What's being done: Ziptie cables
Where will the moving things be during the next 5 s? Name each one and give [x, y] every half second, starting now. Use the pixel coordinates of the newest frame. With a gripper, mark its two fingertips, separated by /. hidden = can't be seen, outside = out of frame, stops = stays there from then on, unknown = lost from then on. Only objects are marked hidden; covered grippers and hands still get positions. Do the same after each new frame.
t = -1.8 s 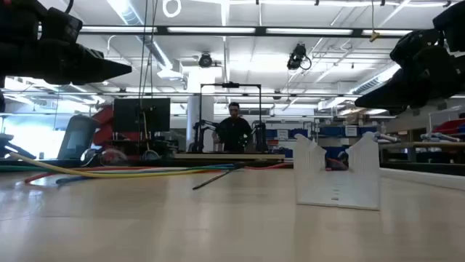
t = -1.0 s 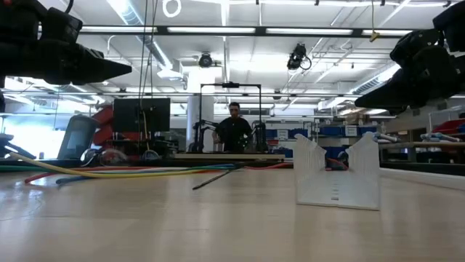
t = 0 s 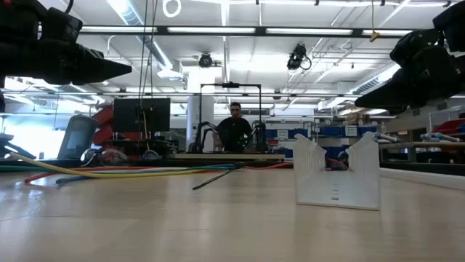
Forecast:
black zip tie: [218, 177] [218, 177] [218, 177] [218, 177] [218, 177] [218, 177] [218, 177] [218, 177] [218, 177] [216, 178] [190, 176]
robot's left gripper: [131, 69]/[131, 69] [131, 69]/[131, 69] [131, 69]/[131, 69] [131, 71]/[131, 71] [136, 87]/[134, 85] [157, 87]/[156, 82] [207, 107]/[211, 100] [238, 141]/[247, 137] [231, 153]/[242, 150] [228, 164]/[239, 163] [232, 177]/[235, 177]

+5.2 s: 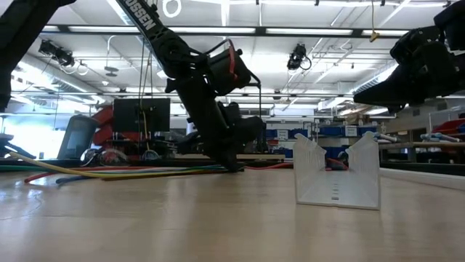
black zip tie: [173, 175] [169, 175] [164, 165] [144, 174] [129, 178] [143, 174] [153, 171] stops
robot's left gripper: [234, 177]/[235, 177] [244, 172]/[244, 172] [259, 143]/[259, 143] [239, 140]/[239, 140] [219, 143]/[219, 143] [222, 133]/[222, 133] [222, 128]/[222, 128] stops
robot's right gripper: [357, 98]/[357, 99] [357, 98]/[357, 98] [357, 96]/[356, 96] [355, 94]/[355, 94] [352, 80]/[352, 80] [345, 105]/[345, 105] [292, 122]/[292, 122] [254, 122]/[254, 122] [251, 118]/[251, 118] stops

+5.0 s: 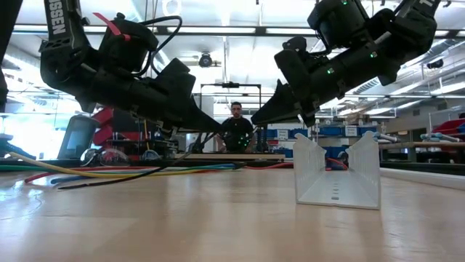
black zip tie: [155, 170] [158, 166] [166, 162] [177, 157] [185, 155] [188, 155] [188, 154] [185, 155] [187, 158] [191, 168] [193, 173]
robot's left gripper: [222, 128]/[222, 128] [226, 121]/[226, 121] [225, 118]/[225, 118] [224, 122]/[224, 122] [231, 126]/[231, 126] [227, 126]/[227, 126] [226, 125]/[226, 125] [223, 128]/[223, 128] [224, 124]/[224, 124] [225, 123]/[226, 123] [226, 125]/[229, 125]
robot's right gripper: [251, 117]/[251, 117] [250, 116]/[251, 116] [250, 116]/[250, 116] [249, 114]/[250, 116] [235, 108]/[238, 114] [224, 120]/[227, 125] [223, 116]/[227, 121] [225, 119]/[229, 123] [224, 117]/[227, 121] [226, 120]/[226, 120] [229, 130]/[229, 130]

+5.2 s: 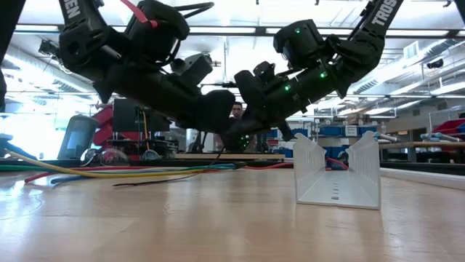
black zip tie: [194, 174] [195, 179] [203, 173] [206, 167] [222, 162] [219, 159] [218, 156] [217, 153] [219, 150] [223, 149] [224, 148]
robot's left gripper: [223, 127]/[229, 128] [210, 129]/[214, 124] [213, 132]/[217, 127] [216, 124]/[219, 118] [220, 123]/[221, 121] [221, 123]/[221, 123] [214, 131]/[214, 131] [216, 112]/[216, 112] [217, 110]/[217, 110] [222, 106]/[222, 106] [221, 106]/[222, 105]
robot's right gripper: [229, 130]/[229, 130] [224, 130]/[224, 130] [219, 122]/[219, 122] [216, 114]/[216, 114] [216, 114]/[216, 114] [214, 110]/[215, 110] [222, 111]/[224, 116] [214, 121]/[216, 124] [211, 114]/[213, 118] [212, 116]/[212, 117] [213, 119]/[213, 119]

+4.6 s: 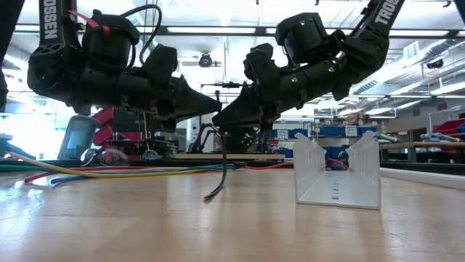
black zip tie: [224, 148] [224, 148] [222, 147] [224, 146] [226, 146] [218, 151] [209, 157] [217, 151] [220, 147] [220, 149] [220, 152]
robot's left gripper: [222, 106]/[222, 106] [221, 105]/[222, 104] [222, 102]/[222, 101] [222, 98]/[223, 97] [222, 100]/[222, 99] [213, 124]/[213, 124] [210, 122]/[210, 122] [214, 110]/[214, 109] [219, 105]/[220, 104] [220, 101]/[220, 100] [219, 102]/[220, 99]
robot's right gripper: [212, 117]/[212, 117] [213, 119]/[213, 119] [214, 123]/[214, 123] [215, 126]/[215, 126] [217, 130]/[217, 130] [221, 139]/[223, 142] [218, 132]/[220, 136] [212, 115]/[214, 120] stops

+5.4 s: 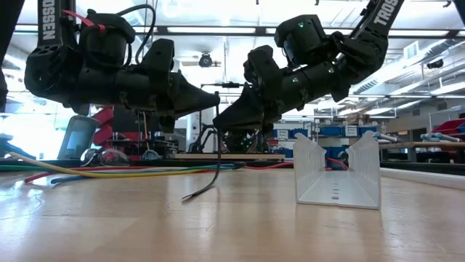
black zip tie: [219, 154] [212, 158] [205, 162] [206, 163] [217, 157] [224, 152] [227, 151] [234, 151] [241, 151] [241, 144] hidden
white slotted cable duct: [337, 173] [337, 173] [337, 173] [337, 173] [343, 173] [359, 174] [370, 174] [370, 174] [370, 174] [397, 169] [398, 167]
robot's left gripper: [220, 101]/[220, 101] [209, 117]/[209, 117] [205, 127]/[205, 127] [206, 126]/[206, 126] [218, 108]/[218, 107] [221, 108]/[221, 108] [220, 109]/[220, 109] [226, 101]/[226, 101] [224, 107]/[224, 107] [221, 118]/[221, 118] [221, 112]/[221, 112]
robot's right gripper: [213, 118]/[213, 118] [214, 120]/[215, 124] [217, 128]/[217, 123] [212, 128]/[210, 120] [215, 130]/[211, 120] [225, 145]/[220, 137] [222, 135]/[217, 127] [224, 139]/[218, 132] [221, 141]/[215, 132] [222, 137]/[216, 127] [218, 128]/[214, 123]

